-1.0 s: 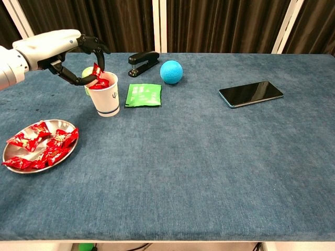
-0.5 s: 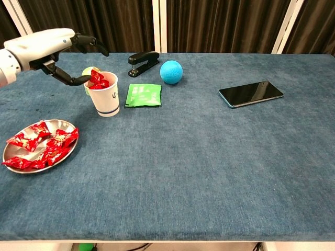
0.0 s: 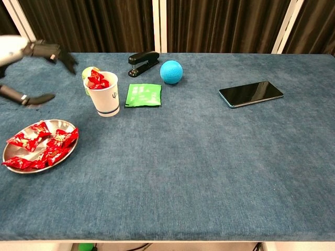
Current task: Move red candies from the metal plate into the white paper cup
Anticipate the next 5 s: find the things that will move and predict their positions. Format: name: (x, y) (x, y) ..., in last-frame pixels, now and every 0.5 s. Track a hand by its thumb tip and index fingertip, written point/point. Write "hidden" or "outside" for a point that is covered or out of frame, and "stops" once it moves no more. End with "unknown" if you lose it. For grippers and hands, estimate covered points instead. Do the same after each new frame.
red wrapped candy: (96, 77) (96, 77) (96, 77) (96, 77) (96, 77) (96, 77) (96, 77) (97, 80) (98, 82) (98, 83) (101, 84)
red wrapped candy: (24, 142) (24, 142) (24, 142) (21, 143) (19, 134) (25, 79) (80, 66) (93, 73) (99, 77) (99, 78) (96, 80)
white and black robot hand: (54, 96)/(57, 56) (33, 126)/(48, 102) (19, 142)/(37, 127) (16, 146)/(28, 136) (15, 138)/(23, 129) (20, 84)/(26, 72) (75, 69)/(80, 60) (89, 76)/(93, 67) (96, 79)/(100, 71) (96, 80)/(106, 67) (75, 64)/(81, 32)

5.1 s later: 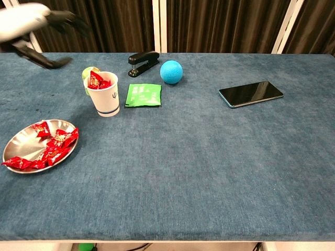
red wrapped candy: (17, 163) (17, 163) (17, 163) (17, 163) (16, 163) (16, 164) (12, 161) (9, 146) (39, 78) (86, 68) (94, 75)
white and black robot hand: (70, 60)/(75, 24) outside (0, 146)/(10, 119) (0, 165)/(19, 141) (3, 168)/(21, 151) (6, 167)/(17, 157) (3, 165)/(10, 156) (0, 151)/(6, 141) (32, 83)/(35, 73) (80, 72)/(82, 63) (85, 76)/(85, 66)

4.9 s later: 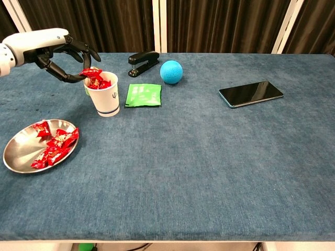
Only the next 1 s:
red wrapped candy: (92, 73) (102, 83) (102, 83)
white and black robot hand: (85, 76)/(86, 68) (83, 72)/(80, 57) (9, 54)/(10, 32)

